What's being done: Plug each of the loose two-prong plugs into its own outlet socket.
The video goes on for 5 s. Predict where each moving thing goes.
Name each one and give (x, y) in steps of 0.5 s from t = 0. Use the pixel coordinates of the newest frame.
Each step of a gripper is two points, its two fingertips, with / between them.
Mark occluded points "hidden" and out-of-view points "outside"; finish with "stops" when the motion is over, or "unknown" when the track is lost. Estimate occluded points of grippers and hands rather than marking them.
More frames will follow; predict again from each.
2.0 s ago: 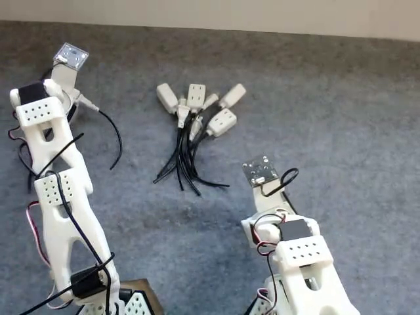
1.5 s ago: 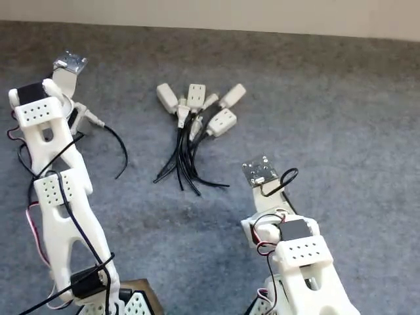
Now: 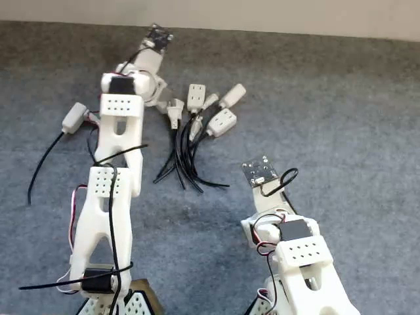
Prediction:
white outlet socket with black cord: (159, 103) (148, 117) (163, 129) hidden hidden hidden (136, 201) stops
white two-prong plug with black cord: (174, 116) (173, 120) (187, 116) (185, 117) (183, 118) stops
left gripper: (150, 109)/(169, 105) (139, 121)/(159, 117) (154, 129)/(177, 127) (144, 154)/(158, 160) (134, 180)/(140, 194) (125, 204)/(125, 223) (113, 188)/(131, 204) (106, 181)/(133, 193) (108, 188)/(134, 198) (106, 182)/(134, 188) (115, 190)/(142, 195)

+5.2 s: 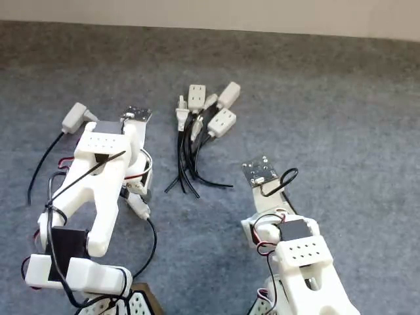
white outlet socket with black cord: (137, 204) (137, 204) (134, 204) (131, 204) (130, 204) (126, 209) (102, 215) (67, 218) (68, 217) (68, 217) (70, 213)
left gripper: (121, 196)/(146, 199) (120, 196)/(145, 201) (114, 193)/(134, 200) (108, 190)/(124, 199) (103, 179)/(120, 188) (112, 192)/(130, 203) (94, 208)/(106, 224) (54, 213)/(56, 236) (51, 211)/(56, 231) (58, 207)/(72, 225) (56, 205)/(68, 222)

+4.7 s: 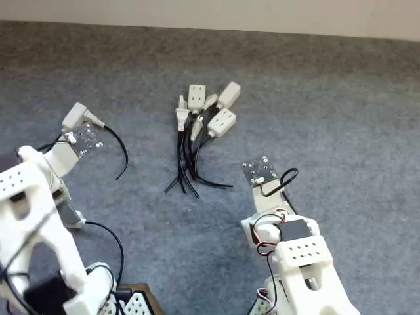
white outlet socket with black cord: (68, 217) (72, 210) (55, 186) (61, 182) (132, 211) (146, 223) (158, 235) (159, 246) (163, 272) (165, 273) (162, 258)
left gripper: (58, 207)/(72, 224) (54, 203)/(66, 221) (34, 187)/(45, 206) (41, 189)/(53, 209) (116, 209)/(125, 229) (122, 204)/(127, 229) (129, 203)/(132, 231) (142, 222)/(148, 244) (154, 255)/(156, 276) (157, 264)/(159, 289) (155, 249)/(157, 273)

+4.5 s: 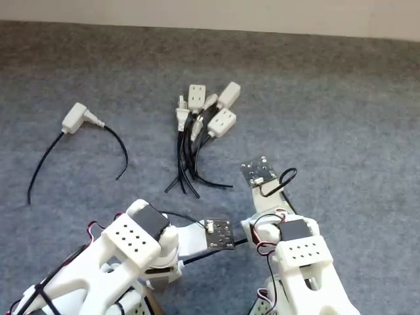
white outlet socket with black cord: (165, 273) (162, 258) (159, 244) (156, 229) (148, 212) (135, 232) (150, 236) (154, 235) stops
left gripper: (157, 264)/(159, 289) (155, 249)/(157, 273) (153, 234)/(154, 257) (150, 219)/(151, 240) (141, 203)/(143, 224) (130, 223)/(131, 245) (152, 225)/(155, 249) (153, 188)/(163, 211) (120, 154)/(138, 170) (94, 136)/(117, 142) (139, 118)/(159, 124)
right gripper: (260, 224)/(268, 222) (263, 224)/(271, 222) (267, 224)/(275, 221) (270, 223)/(278, 221) (270, 223)/(278, 221) (269, 223)/(277, 221) (268, 223)/(276, 221) (268, 223)/(276, 221) (268, 223)/(276, 221) (269, 221)/(277, 219) (272, 217)/(280, 215)

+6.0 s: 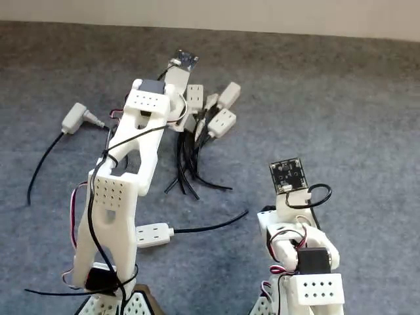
white two-prong plug with black cord: hidden hidden (175, 107) (173, 106) (177, 98) (229, 129) hidden hidden (256, 197) (256, 197) hidden
white outlet socket with black cord: (194, 98) (199, 97) (192, 109) (188, 115) stops
left gripper: (175, 126)/(190, 128) (166, 111)/(175, 117) (161, 114)/(170, 122) (160, 116)/(167, 123) (159, 108)/(166, 115) (205, 136)/(209, 144) (240, 179)/(243, 193) (226, 191)/(233, 208) (128, 127)/(155, 139) (65, 158)/(95, 171) (39, 172)/(67, 185)
right gripper: (277, 210)/(285, 209) (282, 209)/(290, 208) (287, 213)/(295, 212) (301, 221)/(308, 220) (310, 224)/(317, 224) (335, 224)/(343, 226) (363, 233)/(370, 236) (372, 242)/(380, 246) (334, 225)/(346, 225) (279, 193)/(298, 184) (260, 194)/(279, 180)

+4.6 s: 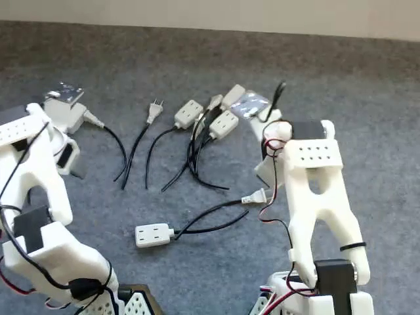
white two-prong plug with black cord: (256, 197) hidden hidden hidden hidden hidden hidden (196, 157) (190, 168) (194, 177) (207, 178)
left gripper: (52, 164)/(83, 178) (36, 174)/(64, 186) (20, 184)/(44, 194) (10, 190)/(33, 199) (10, 190)/(33, 199) (10, 177)/(33, 186) (52, 145)/(104, 164) (119, 170)/(173, 202) (142, 170)/(187, 204) (146, 162)/(189, 195) (144, 162)/(192, 190)
right gripper: (268, 187)/(289, 176) (258, 196)/(277, 181) (249, 205)/(265, 186) (245, 214)/(257, 196) (247, 204)/(253, 193) (237, 181)/(246, 172) (212, 142)/(223, 136) (194, 152)/(205, 147) (185, 166)/(195, 161) (189, 174)/(200, 169) (201, 175)/(213, 169)

